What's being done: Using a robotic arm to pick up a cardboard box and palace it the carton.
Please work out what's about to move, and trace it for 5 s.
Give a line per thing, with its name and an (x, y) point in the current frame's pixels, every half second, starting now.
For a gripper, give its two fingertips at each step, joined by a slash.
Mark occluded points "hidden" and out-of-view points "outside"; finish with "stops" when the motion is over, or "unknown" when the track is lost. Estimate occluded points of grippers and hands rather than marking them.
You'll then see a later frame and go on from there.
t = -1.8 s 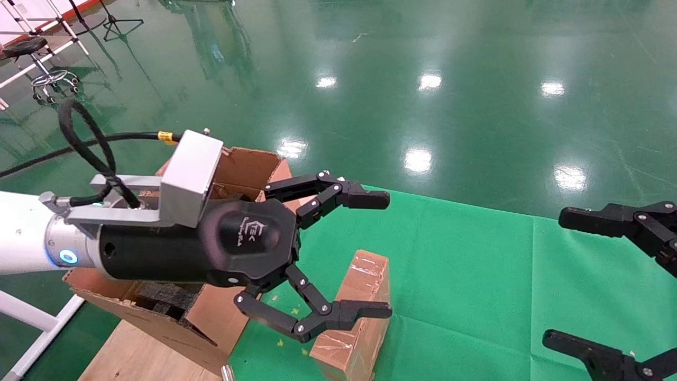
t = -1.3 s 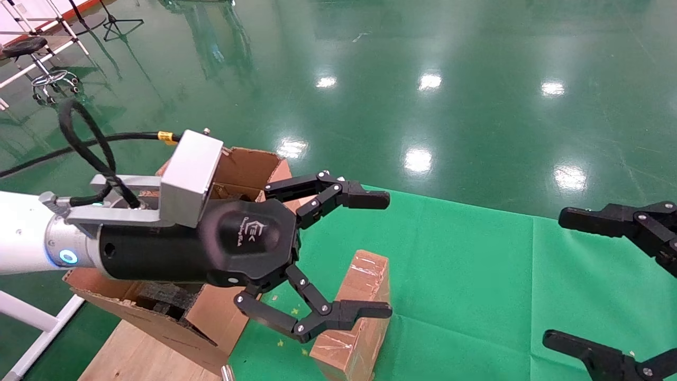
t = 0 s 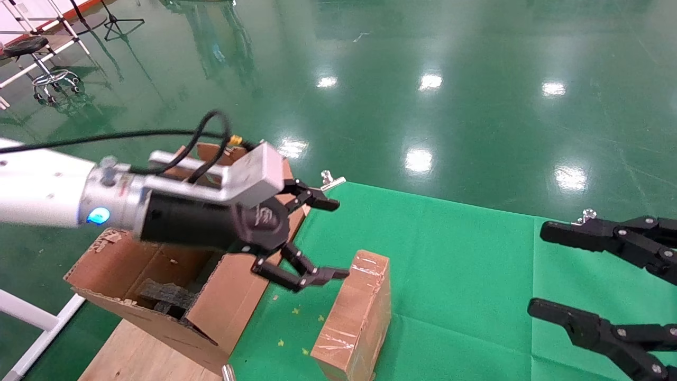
small taped cardboard box: (353, 317) (353, 317) (353, 317) (353, 317) (352, 319) (351, 322) (350, 324) (331, 144) (169, 177) (152, 225) (156, 234)
robot's left gripper: (351, 265)/(346, 209) (376, 263)/(357, 223) (382, 316)/(357, 275) (379, 332)/(356, 289) (377, 331)/(355, 288) (378, 329)/(359, 293) (378, 304)/(368, 285) (323, 148)/(317, 140) (197, 155)/(192, 150) (162, 196)/(156, 193) (161, 220)/(156, 217)
robot's right gripper: (646, 349)/(652, 264) (633, 318)/(636, 283) (631, 303)/(632, 295) (631, 302)/(632, 296) (631, 303)/(632, 295) (633, 319)/(637, 282) (647, 351)/(654, 263) (663, 373)/(669, 254) stops

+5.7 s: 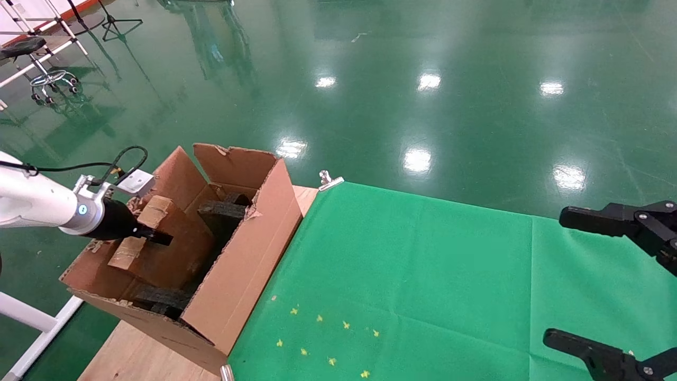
small taped cardboard box: (162, 246) (173, 255) (197, 268) stops
robot's left gripper: (161, 231)/(155, 227) (167, 228)/(154, 221) (198, 171)/(175, 157) (215, 155)/(189, 134) (275, 172)/(254, 149) (331, 192)/(313, 161) (370, 224)/(358, 174) (386, 291)/(384, 204) (385, 312)/(387, 214) (386, 304)/(386, 210) (386, 302)/(386, 209)

